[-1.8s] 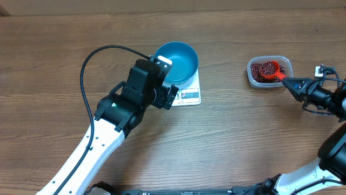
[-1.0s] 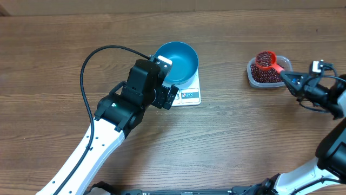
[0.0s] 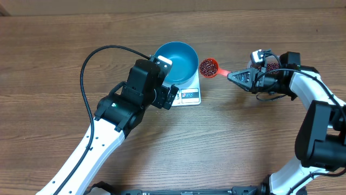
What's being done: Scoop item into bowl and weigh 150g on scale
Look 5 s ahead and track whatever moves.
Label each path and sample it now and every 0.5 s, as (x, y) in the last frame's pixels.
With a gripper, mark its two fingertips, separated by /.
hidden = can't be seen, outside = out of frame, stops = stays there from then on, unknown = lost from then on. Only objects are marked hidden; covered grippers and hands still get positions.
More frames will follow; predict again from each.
red measuring scoop with blue handle: (214, 69) (206, 63) (195, 58) (192, 58) (189, 57) (187, 55) (186, 53) (185, 50) (185, 48) (187, 47) (198, 40)
robot's right gripper: (230, 76)/(230, 76) (223, 70)/(223, 70) (212, 63)/(212, 63) (207, 62)/(207, 62) (202, 63)/(202, 63) (202, 63)/(202, 63) (202, 60)/(202, 60) (202, 57)/(202, 57) (202, 54)/(202, 54) (202, 56)/(202, 55) (214, 48)/(214, 48)

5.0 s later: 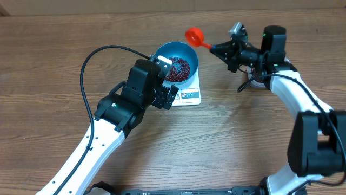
red measuring scoop with blue handle: (198, 40) (225, 38) (259, 43) (275, 56) (272, 66) (270, 70) (272, 71) (274, 71) (272, 73) (268, 75) (268, 75)
robot's right gripper: (214, 48)/(214, 48) (237, 45)/(237, 45) (268, 57)/(268, 57) (277, 69)/(277, 69) (274, 77)/(274, 77) (276, 78)/(276, 78) (281, 77)/(281, 77) (283, 80)/(283, 80) (273, 82)/(273, 82) (266, 84)/(266, 84) (266, 83)/(266, 83)

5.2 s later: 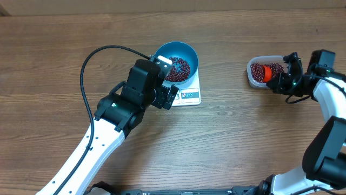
red measuring scoop with blue handle: (268, 75) (267, 76) (267, 76) (267, 75) (270, 74) (273, 74) (267, 72) (261, 70) (251, 68) (222, 67) (208, 63)
robot's right gripper: (269, 84)/(269, 84) (266, 84)/(266, 84) (266, 83)/(266, 83) (269, 81)/(269, 81) (275, 82)/(275, 82) (281, 82)/(281, 82) (284, 82)/(284, 82) (282, 80)/(282, 80) (257, 78)/(257, 78) (229, 77)/(229, 77) (223, 71)/(223, 71)

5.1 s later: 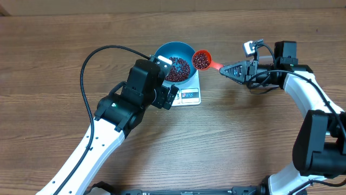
red measuring scoop with blue handle: (207, 62) (205, 59) (190, 59) (188, 58) (187, 55) (187, 49) (197, 45) (225, 48) (252, 51) (275, 61) (268, 74)
robot's right gripper: (223, 70)/(223, 70) (221, 68)/(221, 68) (204, 66)/(204, 66) (202, 65)/(202, 65) (202, 64)/(202, 64) (203, 56)/(203, 56) (204, 53)/(204, 53) (208, 56)/(208, 56) (239, 53)/(239, 53) (279, 75)/(279, 75) (271, 83)/(271, 83)

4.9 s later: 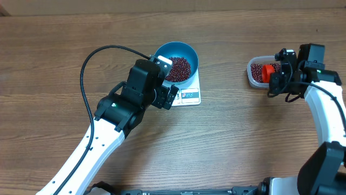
robot's right gripper: (272, 82)/(272, 82) (269, 80)/(272, 79) (269, 76)/(274, 76) (270, 73)/(275, 73) (271, 71)/(275, 71) (271, 71)/(275, 71) (258, 77)/(281, 81) (248, 80)/(268, 86) (253, 83)/(274, 94) (255, 90)/(276, 101) (257, 89)/(278, 101)

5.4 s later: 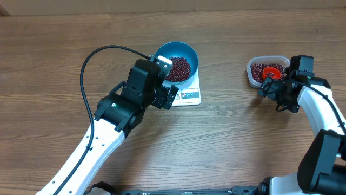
red measuring scoop with blue handle: (270, 77) (272, 77) (276, 77) (276, 77) (277, 77) (277, 76) (276, 75) (275, 74) stops
robot's right gripper: (261, 90)/(283, 102) (266, 92)/(289, 104) (280, 92)/(302, 106) (284, 83)/(306, 97) (289, 78)/(307, 96) (287, 69)/(298, 88) (286, 69)/(297, 87) (287, 64)/(295, 83) (285, 62)/(291, 82) (285, 66)/(288, 75) (286, 68)/(289, 75)

